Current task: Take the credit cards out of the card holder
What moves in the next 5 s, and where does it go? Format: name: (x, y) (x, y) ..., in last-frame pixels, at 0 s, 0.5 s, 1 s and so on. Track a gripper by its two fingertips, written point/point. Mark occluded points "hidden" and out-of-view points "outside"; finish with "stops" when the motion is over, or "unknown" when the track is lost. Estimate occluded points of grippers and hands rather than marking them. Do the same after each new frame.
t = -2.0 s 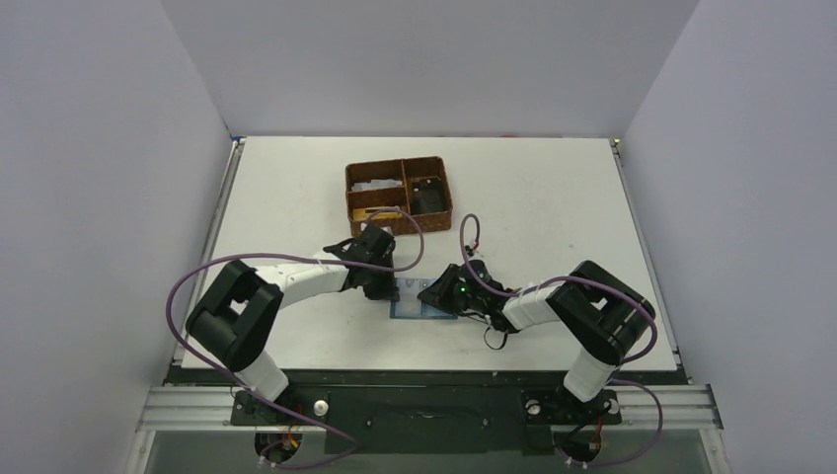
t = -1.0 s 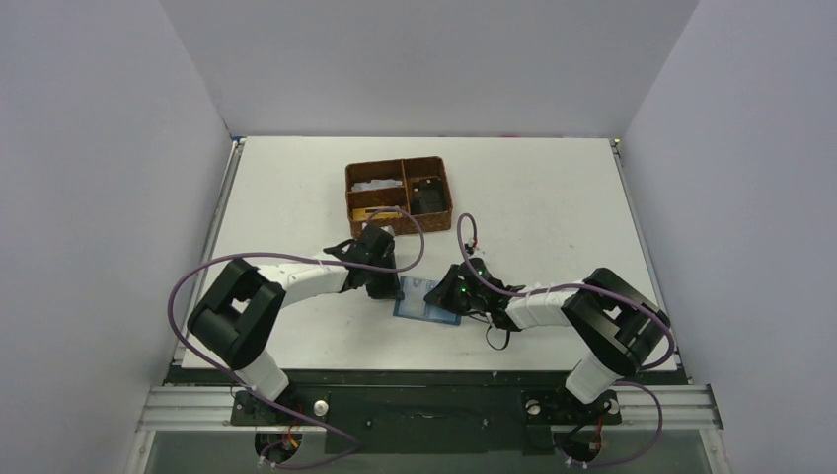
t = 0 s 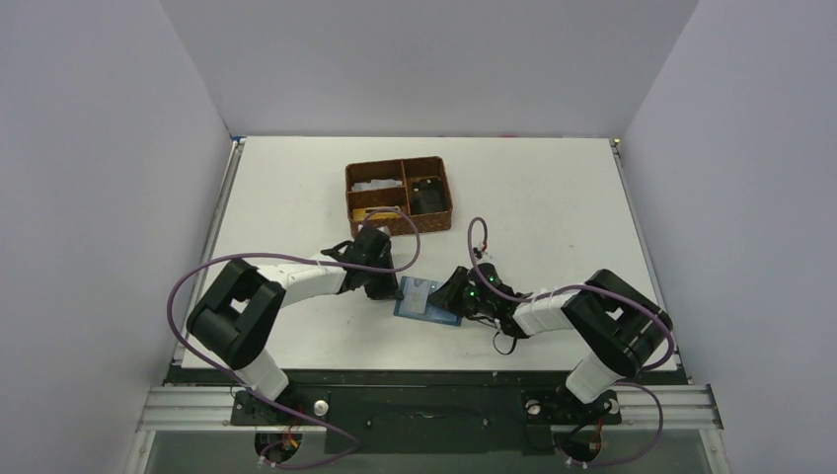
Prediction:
silver credit card: (416, 297) (416, 297) (416, 297) (416, 297) (416, 297) (418, 297) (421, 298) (429, 300) (434, 299) (438, 298) (442, 297)
robot's left gripper: (402, 297)/(402, 297) (402, 297)/(402, 297) (402, 297)/(402, 297) (402, 297)/(402, 297) (402, 298)/(402, 298) (402, 298)/(402, 298) (402, 298)/(402, 298) (402, 298)/(402, 298) (402, 297)/(402, 297) (401, 296)/(401, 296) (385, 292)/(394, 290)
robot's right gripper: (428, 299)/(430, 301) (428, 300)/(430, 301) (429, 300)/(431, 301) (425, 297)/(426, 298) (426, 298)/(426, 298) (430, 299)/(430, 299) (435, 300)/(435, 300) (440, 301)/(440, 301) (447, 301)/(447, 301) (451, 300)/(451, 300) (450, 294)/(450, 294)

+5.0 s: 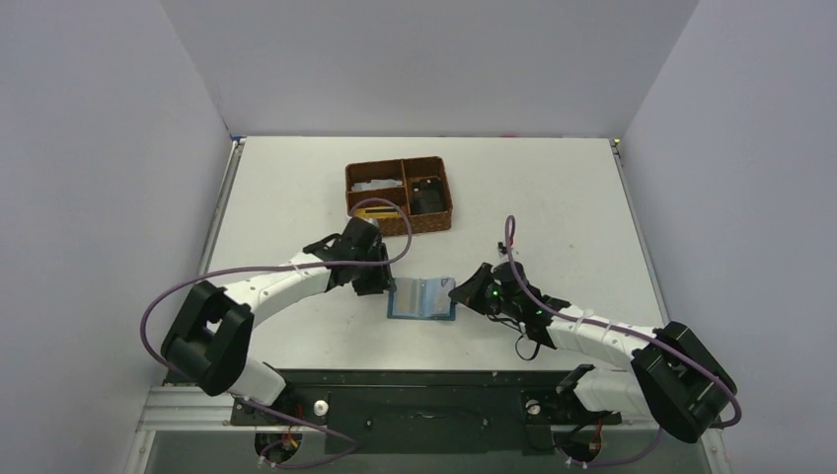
silver credit card: (442, 297) (432, 282) (422, 269) (419, 266) (415, 266) (408, 230) (393, 190) (388, 181) (382, 175) (380, 174) (377, 182)
robot's left gripper: (385, 291)/(394, 288) (397, 277)/(408, 272) (410, 273)/(418, 268) (418, 268)/(419, 267) (418, 266)/(418, 266) (411, 229)/(411, 229) (396, 188)/(396, 188) (391, 180)/(391, 180) (380, 166)/(380, 166) (379, 166)/(379, 166) (374, 171)/(380, 162)
robot's right gripper: (449, 293)/(449, 293) (440, 275)/(440, 275) (432, 268)/(432, 268) (429, 265)/(429, 265) (427, 253)/(444, 264) (459, 218)/(484, 232) (498, 188)/(525, 208) (529, 201)/(558, 220) (532, 187)/(561, 206) (537, 180)/(565, 200) (534, 179)/(562, 199)

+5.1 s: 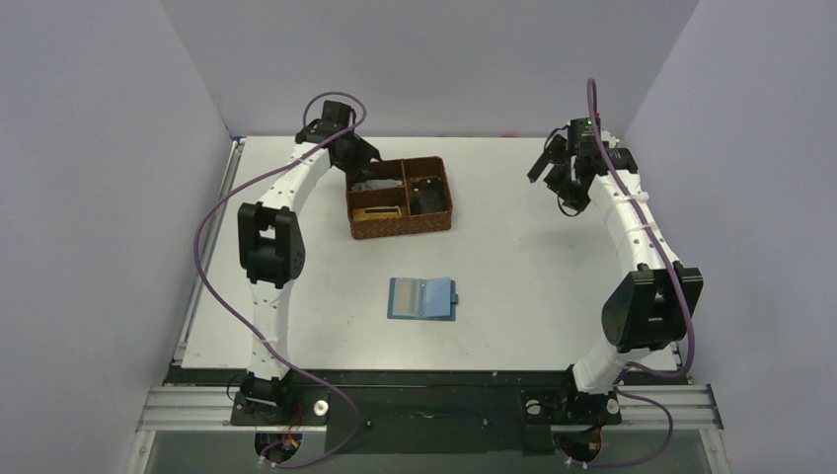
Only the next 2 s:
robot's left gripper: (374, 171)/(380, 161) (368, 172)/(378, 160) (377, 199)/(391, 188) (383, 232)/(400, 225) (367, 263)/(386, 259)
robot's right gripper: (533, 180)/(560, 200) (528, 181)/(555, 201) (503, 206)/(534, 223) (487, 221)/(518, 235) (485, 236)/(515, 249)

